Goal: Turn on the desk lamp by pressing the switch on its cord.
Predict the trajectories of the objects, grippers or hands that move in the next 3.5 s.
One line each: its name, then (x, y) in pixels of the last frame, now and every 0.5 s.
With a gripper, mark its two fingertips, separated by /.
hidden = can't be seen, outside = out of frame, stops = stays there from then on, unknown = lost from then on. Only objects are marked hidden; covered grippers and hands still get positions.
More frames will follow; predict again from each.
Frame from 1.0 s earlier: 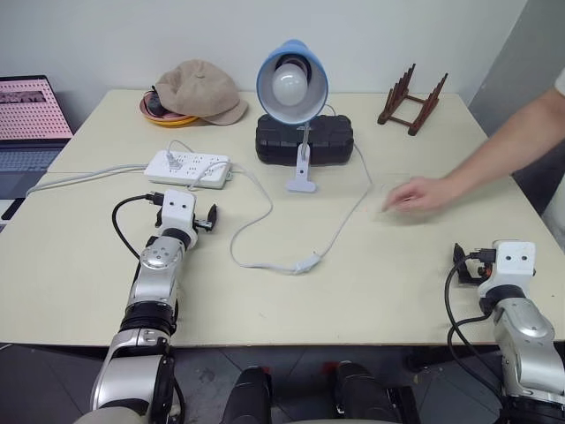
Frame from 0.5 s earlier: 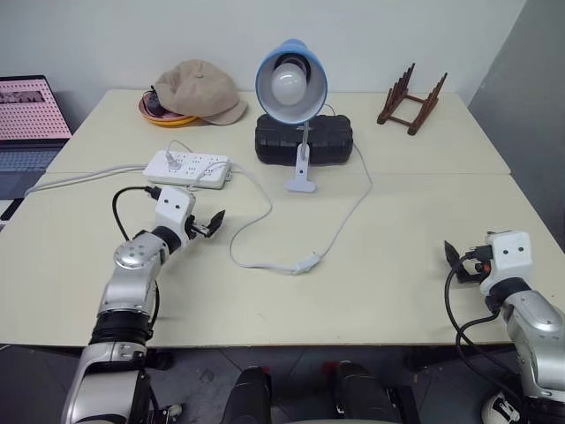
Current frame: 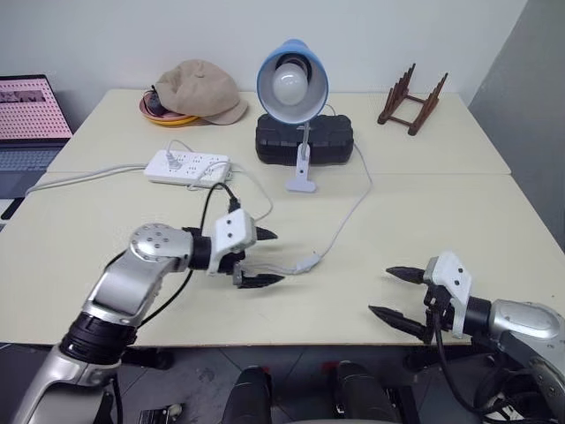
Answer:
white inline cord switch: (306, 264) (306, 264) (310, 259) (321, 229) (338, 220) (344, 220) (346, 218) (348, 216)
left gripper: (285, 277)/(278, 237) (299, 277)/(292, 245) (301, 266)/(298, 256) (316, 238)/(313, 234) (332, 230)/(330, 226) (338, 231)/(336, 227) stops
right gripper: (368, 307)/(386, 269) (370, 304)/(392, 271) (373, 298)/(397, 267) (359, 266)/(380, 254) (350, 227)/(354, 213) (344, 229)/(342, 216) (342, 225)/(339, 217) (340, 222)/(337, 217)

